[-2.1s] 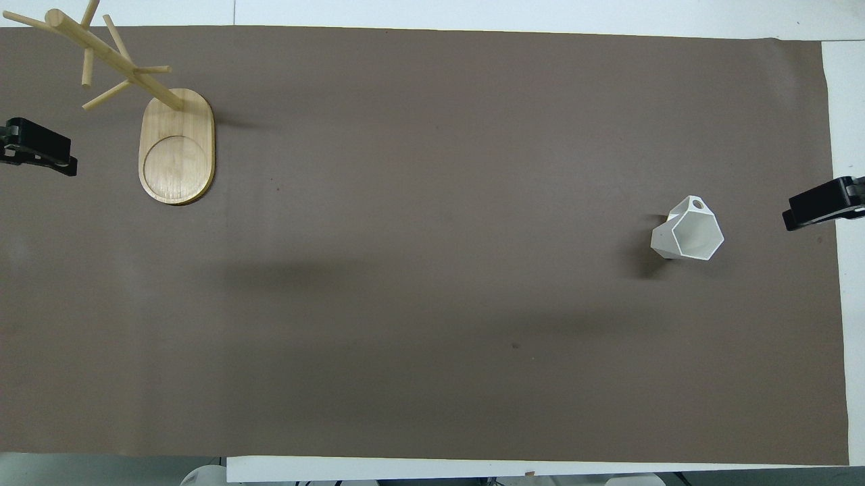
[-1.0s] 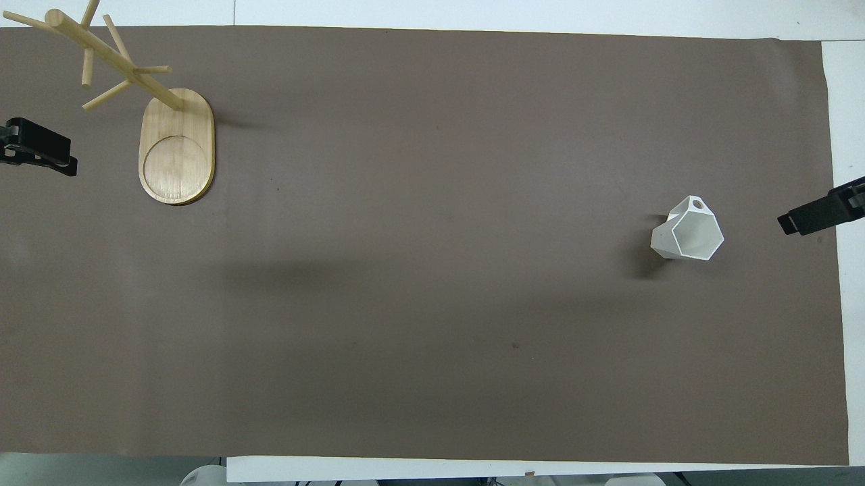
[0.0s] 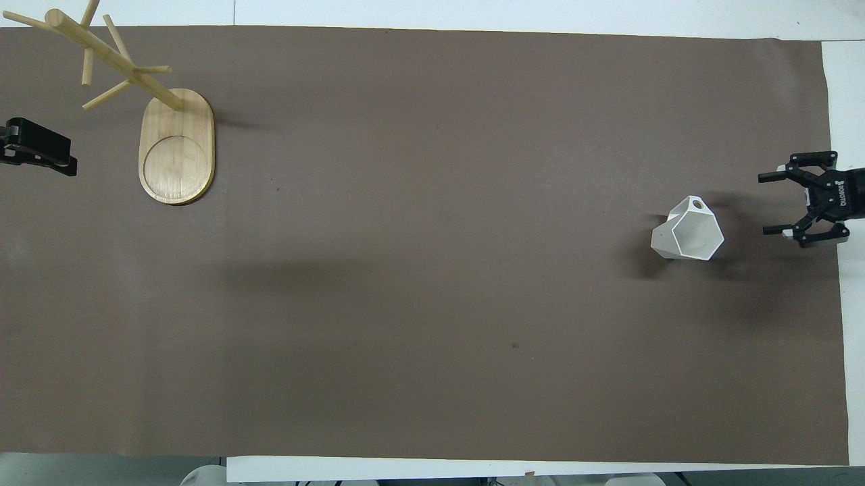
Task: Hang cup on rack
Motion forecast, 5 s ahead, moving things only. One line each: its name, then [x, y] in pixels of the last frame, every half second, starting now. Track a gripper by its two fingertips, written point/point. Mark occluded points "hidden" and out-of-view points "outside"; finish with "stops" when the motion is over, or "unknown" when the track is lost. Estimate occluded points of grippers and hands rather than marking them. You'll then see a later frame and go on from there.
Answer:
white hexagonal cup: [688, 231] [688, 231] [688, 231] [688, 230] [688, 230] [685, 233] [672, 227] [565, 188] [473, 170] [456, 166] [458, 164]
robot's left gripper: [66, 167]/outside [66, 167]/outside [65, 167]/outside [60, 168]/outside [64, 169]/outside [65, 168]/outside [141, 141]/[67, 156] [307, 130]/[247, 164] [423, 128]/[371, 167] [451, 159]/[402, 195] [453, 169]/[416, 196]
robot's right gripper: [758, 180]/[763, 227] [709, 206]/[712, 253] [695, 213]/[698, 260] [685, 213]/[689, 261] [675, 215]/[679, 262] [664, 221]/[668, 268] [644, 216]/[650, 255] [529, 169]/[535, 212] [448, 164]/[449, 207] [446, 157]/[445, 201] [448, 154]/[446, 198]

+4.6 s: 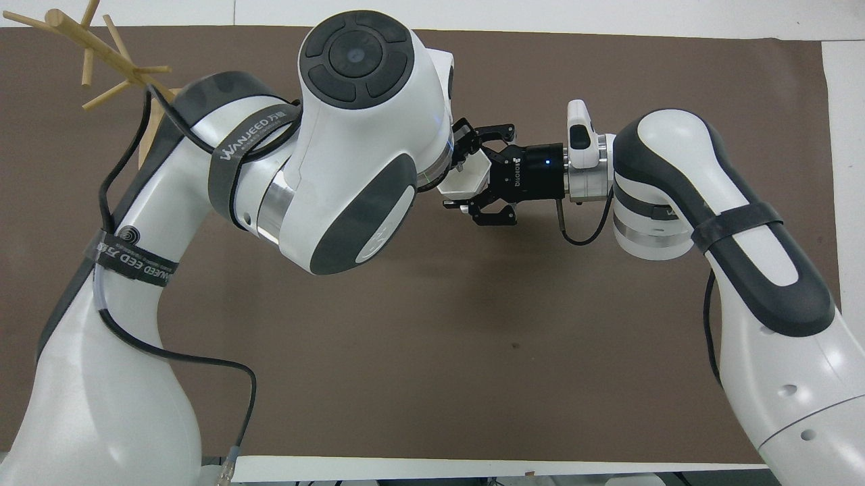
white hexagonal cup: [457, 166] [458, 164] [457, 163] [441, 157] [344, 75] [269, 77] [205, 85] [202, 86] [189, 83] [168, 92] [170, 89]
robot's left gripper: [453, 164]/[406, 198] [452, 168]/[419, 194] [436, 182]/[434, 184] [419, 175]/[418, 176] [322, 98]/[320, 99] [246, 115]/[245, 117] [188, 113]/[188, 115] [189, 113]/[188, 114] [176, 112]/[175, 113] [156, 117]/[155, 120] [129, 126]/[101, 159]
robot's right gripper: [446, 156]/[445, 200] [449, 154]/[447, 198] [447, 155]/[445, 199] [459, 146]/[457, 201] [564, 142]/[567, 200] [667, 157]/[661, 209] [780, 145]/[748, 195] [862, 190]/[796, 216] [864, 214]/[787, 217] [861, 226]/[783, 223] [859, 229]/[781, 225]

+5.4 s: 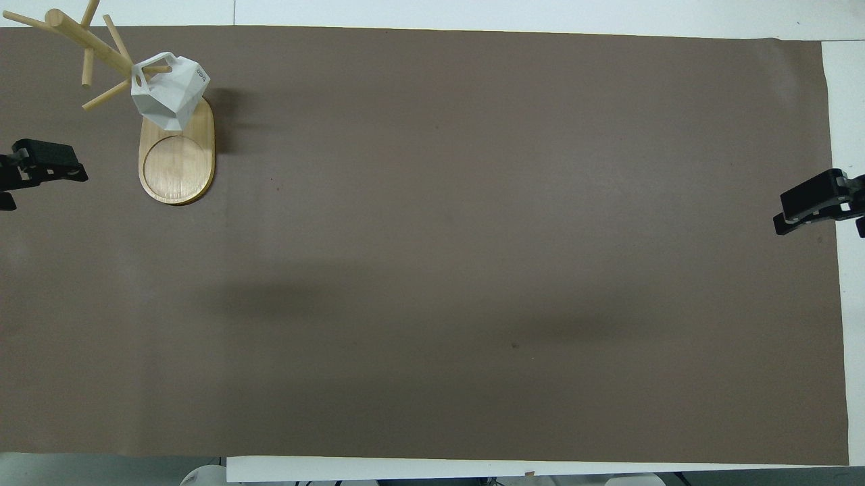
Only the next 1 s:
robot's left gripper: [75, 174]/[7, 200] [69, 197]/outside [65, 193]/outside

